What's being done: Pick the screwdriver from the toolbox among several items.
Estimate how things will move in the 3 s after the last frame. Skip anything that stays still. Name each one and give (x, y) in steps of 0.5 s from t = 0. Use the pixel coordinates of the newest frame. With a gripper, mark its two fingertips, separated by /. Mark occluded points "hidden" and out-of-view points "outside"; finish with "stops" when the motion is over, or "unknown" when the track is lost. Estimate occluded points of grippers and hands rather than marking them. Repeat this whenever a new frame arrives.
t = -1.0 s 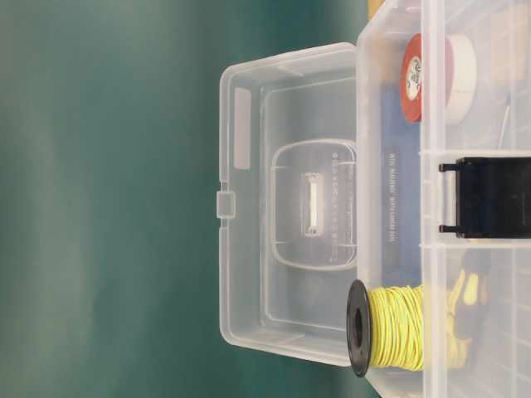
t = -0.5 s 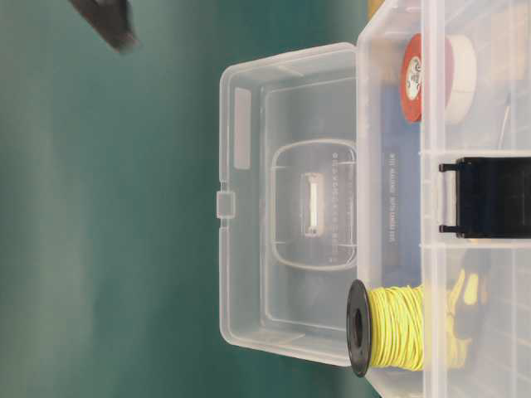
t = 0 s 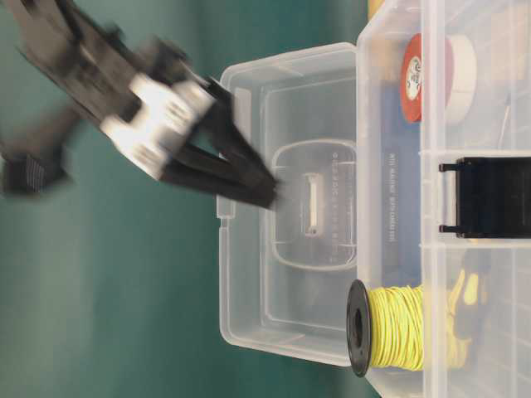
black and yellow screwdriver: (476, 269) (476, 269) (459, 264) (366, 237) (277, 221) hidden hidden
black robot gripper: (279, 189)/(273, 206) (455, 259)/(452, 280) (467, 267)/(462, 285) (376, 251)/(371, 268) (282, 246)/(284, 260) outside outside

